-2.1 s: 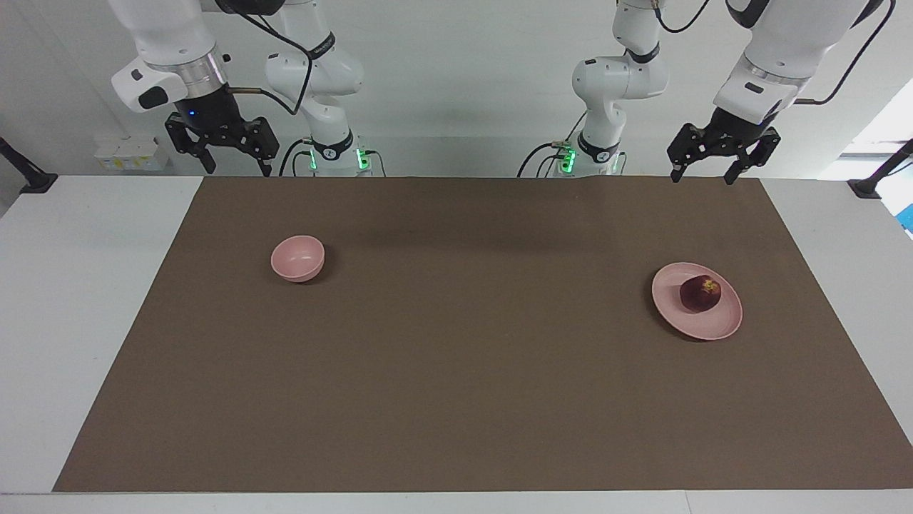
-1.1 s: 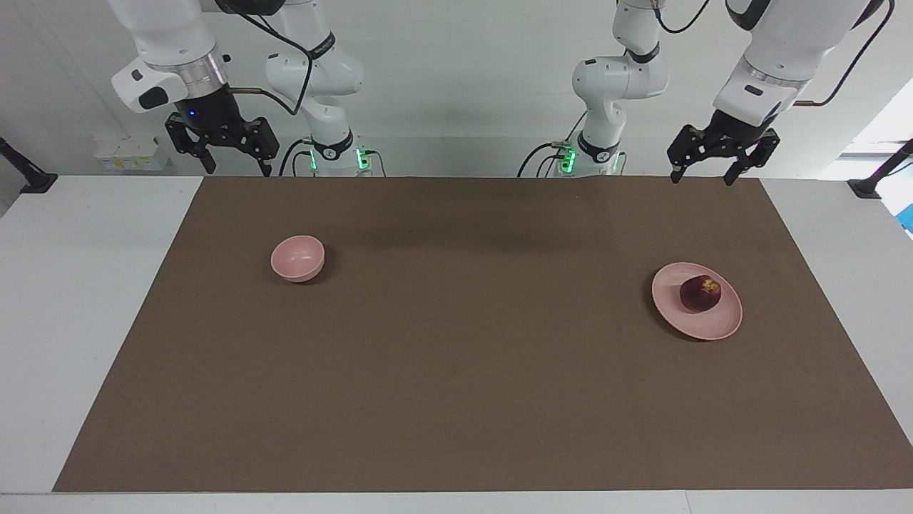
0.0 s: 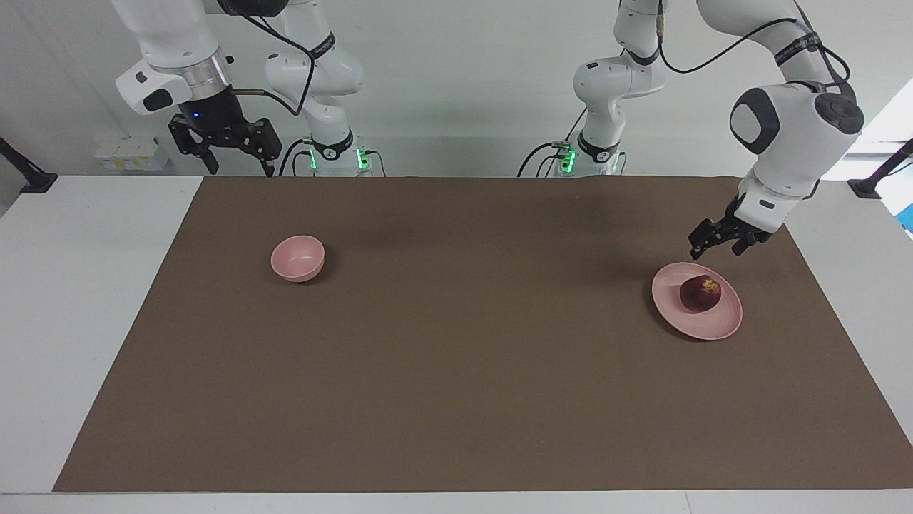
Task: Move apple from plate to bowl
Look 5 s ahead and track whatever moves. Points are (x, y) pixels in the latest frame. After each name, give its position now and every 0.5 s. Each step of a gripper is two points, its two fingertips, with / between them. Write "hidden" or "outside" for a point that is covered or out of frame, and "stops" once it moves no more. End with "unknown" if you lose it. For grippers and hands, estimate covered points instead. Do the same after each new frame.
dark red apple: (700, 293) (700, 293) (700, 293) (700, 293) (697, 294) (698, 282) (621, 261) (554, 237) (516, 220) (504, 212) (498, 207)
robot's left gripper: (696, 257)/(735, 253) (692, 289)/(727, 284) (688, 294)/(722, 289) (689, 297)/(723, 291) (689, 298)/(713, 295) (689, 283)/(716, 282) (613, 257)/(635, 263) (538, 232)/(558, 242) (508, 215)/(528, 227) (498, 208)/(517, 219) (492, 204)/(512, 215)
robot's right gripper: (217, 170)/(269, 173) (225, 173)/(276, 176) (253, 194)/(300, 192) (297, 202)/(338, 194) (355, 220)/(389, 207) (397, 221)/(430, 210) (432, 225)/(465, 216) (440, 221)/(472, 216) (464, 203)/(489, 215) (470, 199)/(483, 226) (479, 201)/(487, 231)

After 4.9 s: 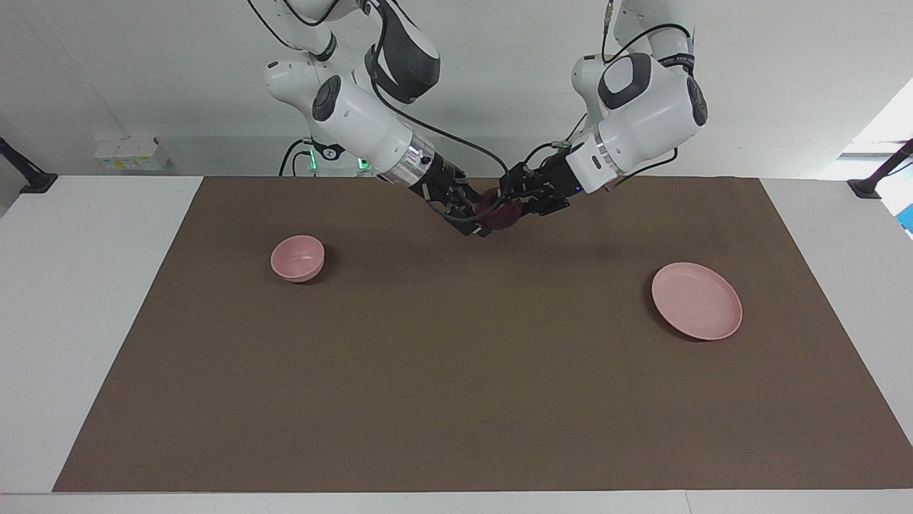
dark red apple: (499, 208) (491, 202) (492, 199) (454, 197) (406, 192) (357, 187) (323, 200) (295, 215) (292, 238) (292, 247) (295, 254)
robot's left gripper: (492, 205)/(512, 215) (479, 195)/(499, 207) (482, 190)/(504, 202) (545, 157)/(582, 171) (653, 173)/(701, 175) (682, 187)/(731, 189) (676, 192)/(725, 194) stops
robot's right gripper: (479, 201)/(487, 231) (485, 191)/(497, 221) (486, 192)/(496, 215) (450, 193)/(461, 217) (379, 180)/(402, 195) (344, 191)/(377, 193) (316, 204)/(349, 200) (284, 224)/(315, 219) (280, 247)/(310, 244) (281, 257)/(308, 255) (268, 249)/(307, 246)

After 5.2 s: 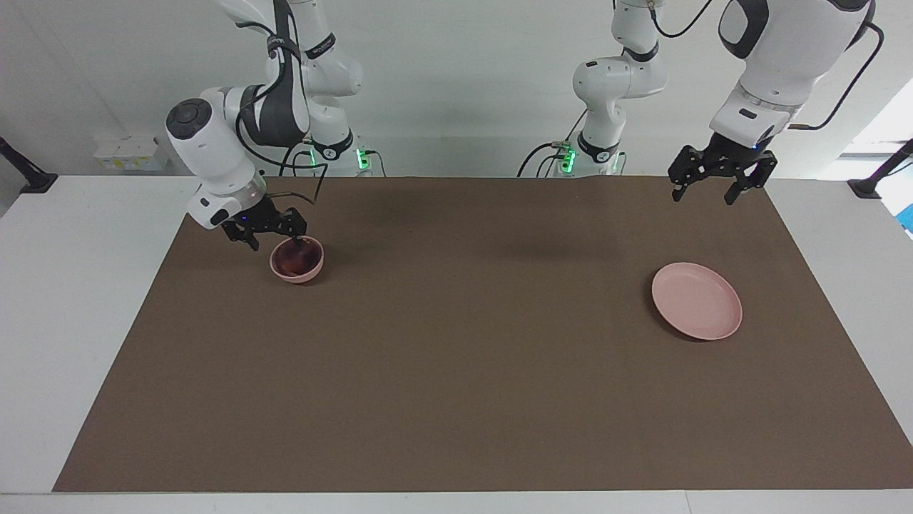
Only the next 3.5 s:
robot's left gripper: (678, 198)/(727, 200) (678, 198)/(727, 200) (679, 199)/(727, 200) (678, 199)/(726, 200) (679, 198)/(728, 199) (687, 191)/(736, 191) (693, 178)/(742, 178) (692, 173)/(742, 174)
robot's right gripper: (258, 248)/(298, 244) (225, 234)/(270, 234) (219, 213)/(268, 216) (208, 185)/(259, 188) (214, 173)/(265, 176) stops

